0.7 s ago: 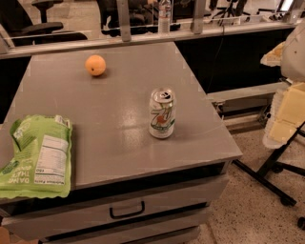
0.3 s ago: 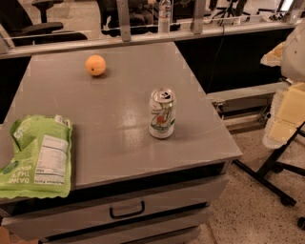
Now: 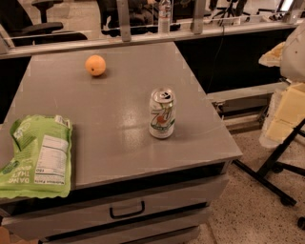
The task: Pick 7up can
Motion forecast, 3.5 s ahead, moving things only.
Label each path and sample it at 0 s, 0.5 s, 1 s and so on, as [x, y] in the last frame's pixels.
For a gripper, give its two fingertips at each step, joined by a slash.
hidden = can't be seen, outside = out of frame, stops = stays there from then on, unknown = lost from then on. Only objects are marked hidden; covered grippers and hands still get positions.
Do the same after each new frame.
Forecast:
robot gripper: [260, 61]/[264, 143] [240, 63]/[232, 138] [227, 66]/[214, 137] [217, 68]/[202, 138] [207, 71]/[190, 139] [190, 77]/[173, 137] [174, 84]/[155, 134] [163, 88]/[144, 133]

